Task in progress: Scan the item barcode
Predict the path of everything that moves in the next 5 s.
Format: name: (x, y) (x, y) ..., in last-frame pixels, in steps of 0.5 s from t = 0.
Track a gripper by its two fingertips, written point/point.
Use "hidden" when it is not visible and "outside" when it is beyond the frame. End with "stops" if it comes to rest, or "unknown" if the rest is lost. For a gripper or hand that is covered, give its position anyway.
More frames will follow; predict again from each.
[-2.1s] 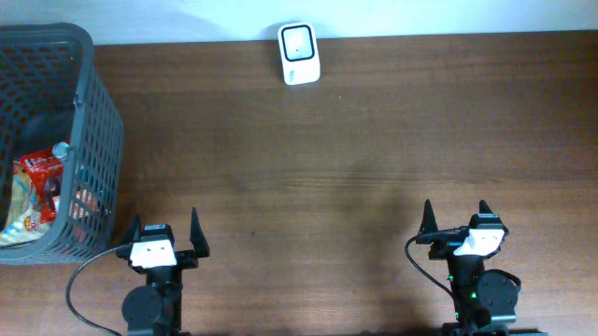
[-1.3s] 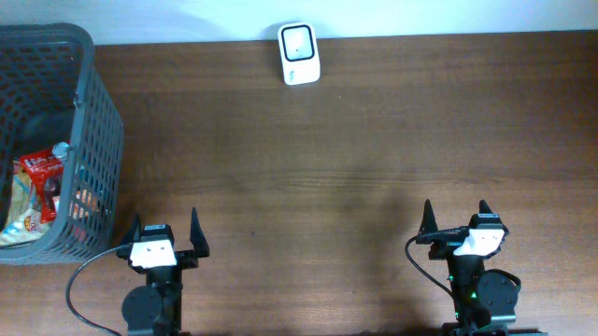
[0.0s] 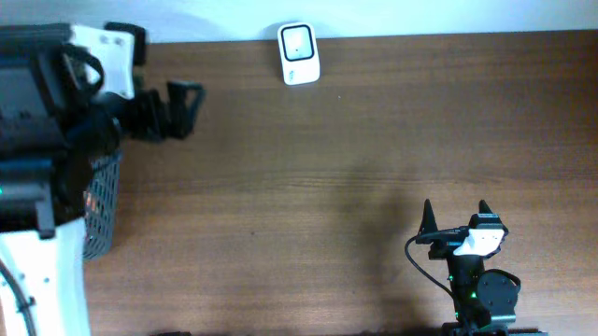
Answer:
blue mouthwash bottle: hidden hidden hidden hidden (108, 26) (275, 72) (361, 132) stops
red snack bag: hidden hidden (56, 182) (62, 178) (68, 173) hidden (71, 171) stops
robot's left gripper: (141, 80)/(198, 86) outside/(36, 122) (55, 166)/(87, 144) (71, 161)/(82, 154) outside (267, 51)/(280, 51) (356, 108)/(367, 111) (351, 89)/(393, 102) (4, 79)/(64, 48) (40, 183)/(81, 155) (75, 182)/(103, 169)

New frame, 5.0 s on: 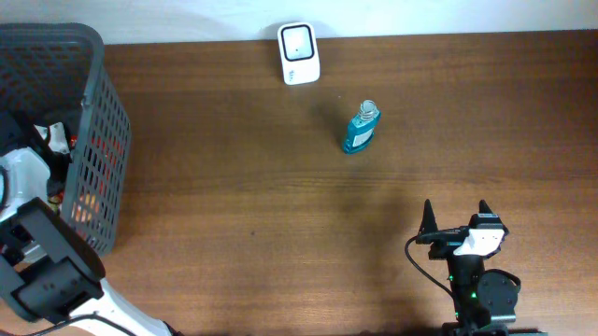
red snack bag: (71, 171) (24, 113) (179, 131) (303, 149) (298, 164) stops
pale yellow snack bag: (36, 199) (37, 197) (37, 197) (37, 197) (37, 197) (37, 197) (37, 197) (37, 197) (38, 168) (81, 69) (269, 139)
small orange and white pack: (86, 205) (81, 205) (81, 205) (81, 205) (81, 205) (81, 205) (82, 205) (83, 205) (86, 202) (95, 189) (95, 189)
robot's left gripper: (75, 182)/(103, 169) (18, 118)/(18, 118) (212, 76)/(212, 76) (293, 154)/(293, 154) (206, 102)/(258, 99) outside/(48, 114) outside/(23, 127) (24, 201)/(67, 183) (43, 181)/(43, 181) (99, 49)/(99, 49) (264, 144)/(264, 144)

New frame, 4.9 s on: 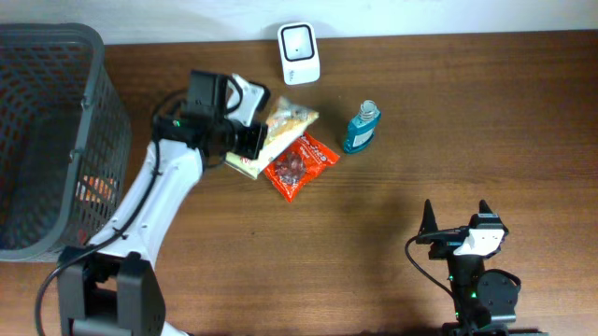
pale yellow snack bag: (272, 138) (257, 141) (249, 143) stops
small orange and white pack: (95, 189) (95, 189) (96, 189) (97, 190) (98, 191) (85, 173) (235, 105) (265, 152) stops
robot's left gripper: (264, 133)/(264, 133) (224, 82)/(261, 95) (21, 132)/(79, 101) (30, 203)/(60, 162) (81, 204)/(100, 178) (77, 175)/(79, 172) (220, 96)/(224, 94) (251, 131)/(295, 129) outside/(2, 99) (31, 213)/(77, 200) (78, 246)/(106, 253)

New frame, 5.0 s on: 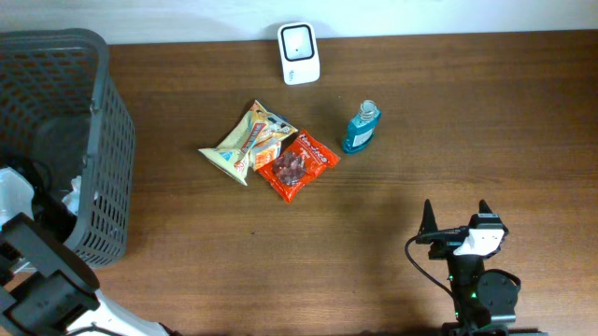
grey plastic basket: (65, 149) (65, 149) (65, 149) (65, 149) (65, 150) (64, 150) (57, 151) (50, 151) stops
black and red foil packet: hidden (58, 229) (52, 15) (257, 133) (300, 153) (301, 149) stops
robot's left gripper: (78, 246)/(106, 253) (70, 223)/(71, 223) (54, 4)/(54, 4) (289, 150)/(298, 149) (215, 126)/(215, 126) (119, 159)/(119, 159) (86, 143)/(86, 143) (73, 119)/(73, 119) (138, 160)/(186, 130) (165, 154)/(217, 142) (162, 152)/(215, 140)
robot's right gripper: (429, 202)/(478, 201) (429, 202)/(478, 201) (429, 202)/(478, 201) (429, 202)/(478, 201) (429, 202)/(478, 201) (429, 202)/(478, 201) (429, 202)/(478, 201) (429, 202)/(478, 201) (429, 202)/(478, 201) (429, 202)/(478, 201) (409, 205)/(447, 195)

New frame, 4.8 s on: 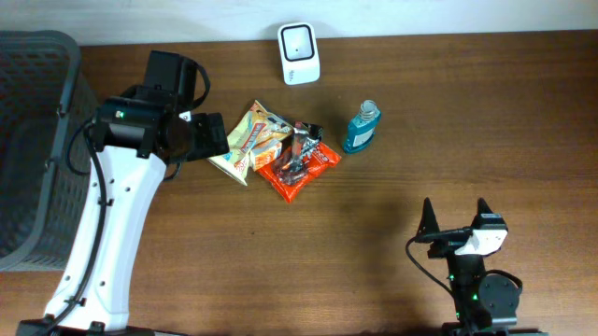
blue mouthwash bottle: (361, 128) (361, 128) (361, 128) (361, 128) (365, 131) (371, 137) (377, 144) stops
robot's right gripper: (428, 200)/(477, 199) (421, 178)/(471, 162) (346, 122)/(391, 123) (360, 97)/(383, 110) (363, 109)/(375, 113) (373, 118)/(383, 113) (371, 134)/(383, 124) (378, 96)/(430, 102) (370, 101)/(422, 106) (435, 122)/(495, 143) (390, 104)/(433, 131)

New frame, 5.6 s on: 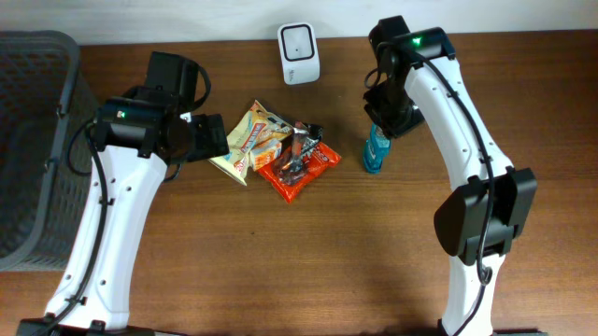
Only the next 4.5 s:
blue mouthwash bottle: (377, 147) (416, 130) (411, 148) (386, 145) (376, 138) (342, 102) (307, 66) (352, 77) (451, 117) (549, 157)
robot's right gripper: (379, 124)/(389, 137) (430, 104)/(439, 108) (410, 136)/(418, 137) (388, 109)/(405, 111) (363, 157)/(397, 148) (353, 146)/(379, 142) (302, 50)/(326, 50) (321, 55)/(344, 58) outside outside

